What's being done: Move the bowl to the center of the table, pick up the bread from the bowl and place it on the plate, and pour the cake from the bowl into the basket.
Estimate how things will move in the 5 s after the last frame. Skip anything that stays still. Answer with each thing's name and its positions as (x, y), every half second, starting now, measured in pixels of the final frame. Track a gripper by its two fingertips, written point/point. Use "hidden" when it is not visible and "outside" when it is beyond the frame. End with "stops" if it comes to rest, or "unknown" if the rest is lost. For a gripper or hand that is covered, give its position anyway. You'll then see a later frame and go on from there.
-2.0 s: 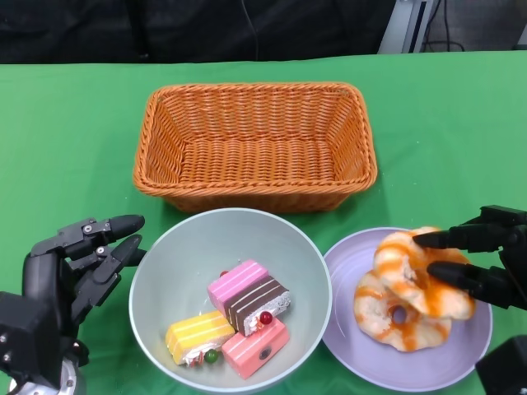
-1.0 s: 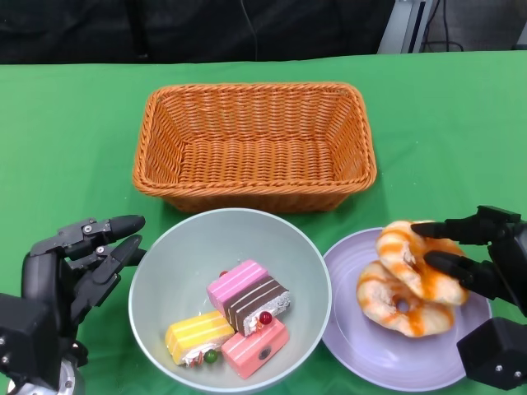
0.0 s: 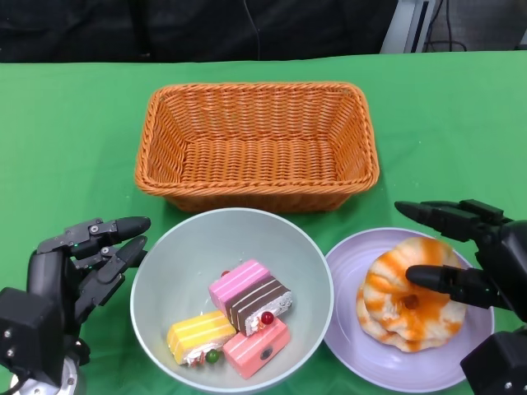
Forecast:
left black gripper: (146, 238)/(149, 222) (143, 240)/(147, 220) (136, 257)/(143, 208) (134, 289)/(152, 231) (134, 332)/(170, 277) (130, 348)/(176, 301) (140, 361)/(190, 325) (158, 363)/(205, 341) (160, 361)/(194, 348) (162, 358)/(183, 355) (164, 372)/(190, 369)
right black gripper: (407, 273)/(395, 205) (419, 256)/(417, 178) (456, 227)/(469, 150) (470, 215)/(485, 143) (470, 214)/(477, 151) (430, 243)/(423, 210) (419, 252)/(417, 237) (418, 255)/(417, 242) (421, 249)/(419, 237) (423, 243)/(421, 233) (425, 241)/(423, 231)

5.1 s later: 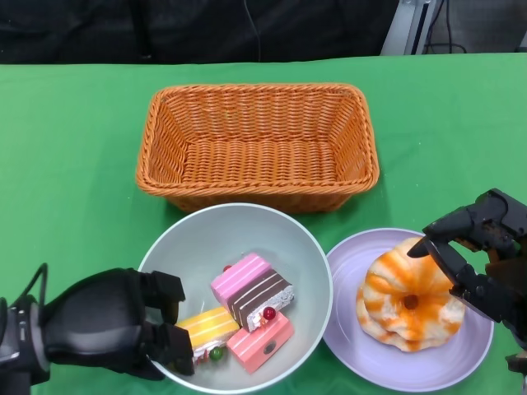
pale blue bowl: (234, 298) (235, 297) (249, 287) (244, 272) (244, 246) (251, 215) (282, 175) (309, 143) (324, 102) (307, 81) (288, 73)
yellow striped cake slice: (206, 335) (209, 333) (222, 326) (221, 314) (231, 293) (243, 263) (266, 221) hidden hidden hidden hidden
pink striped cake slice: (241, 280) (240, 277) (254, 271) (243, 261) (246, 240) (253, 212) (281, 177) (296, 165) hidden hidden hidden
chocolate striped cake slice: (261, 300) (260, 298) (275, 290) (268, 273) (273, 245) (281, 212) (308, 169) (321, 156) hidden hidden hidden
salmon striped cake slice: (260, 341) (261, 340) (273, 331) (273, 313) (282, 278) (287, 249) hidden hidden hidden hidden hidden
left black gripper: (165, 374)/(191, 372) (172, 377)/(198, 374) (188, 365)/(212, 354) (195, 355)/(211, 337) (203, 339)/(212, 308) (217, 315)/(220, 270) (254, 267)/(248, 213) (281, 218)/(269, 157) (300, 166)/(278, 105) (295, 125)/(262, 77) (272, 88)/(237, 66)
right black gripper: (426, 240)/(423, 230) (427, 239)/(425, 230) (426, 241)/(423, 232) (429, 240)/(426, 231) (429, 239)/(426, 230) (425, 243)/(421, 232) (407, 258)/(402, 247) (393, 272)/(390, 261) (386, 282)/(383, 271) (384, 287)/(382, 277) (385, 291)/(383, 283)

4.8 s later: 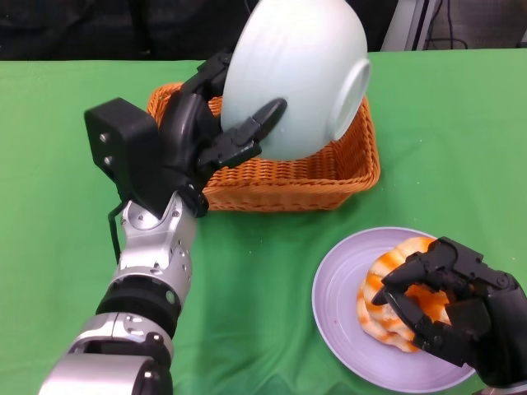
pale blue bowl: (294, 75) (279, 70) (266, 69) (259, 84) (241, 71) (222, 110) (203, 149) (194, 204) (200, 260) (207, 281) (219, 303)
left black gripper: (285, 102)/(246, 66) (253, 66)/(222, 67) (234, 52)/(213, 83) (236, 50)/(214, 89) (246, 82)/(203, 64) (221, 158)/(191, 134) (195, 234)/(180, 205) (174, 305)/(174, 279) (163, 347)/(173, 334) (158, 356)/(168, 350) (163, 381)/(201, 342)
right black gripper: (385, 290)/(383, 281) (385, 293)/(383, 285) (384, 295)/(382, 286) (384, 295)/(381, 286) (384, 295)/(382, 286) (387, 289)/(385, 280) (391, 283)/(388, 274) (394, 278)/(391, 269) (398, 274)/(395, 264) (405, 269)/(402, 258) (405, 268)/(402, 258)

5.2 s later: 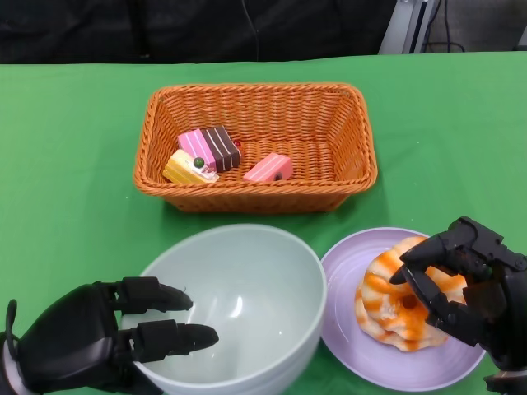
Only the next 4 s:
pale blue bowl: (225, 313) (219, 304) (213, 295) (207, 286) stops
left black gripper: (166, 393)/(217, 337) (162, 383)/(211, 335) (159, 374)/(204, 334) (155, 365)/(197, 332) (155, 374)/(214, 303) (148, 385)/(213, 285) (162, 369)/(208, 254) (180, 315)/(211, 247) (199, 261)/(214, 240)
right black gripper: (404, 268)/(401, 258) (405, 267)/(402, 258) (406, 267)/(404, 257) (408, 266)/(405, 257) (408, 266)/(405, 257) (407, 266)/(405, 257) (407, 266)/(403, 257) (408, 260)/(403, 250) (410, 254)/(403, 243)

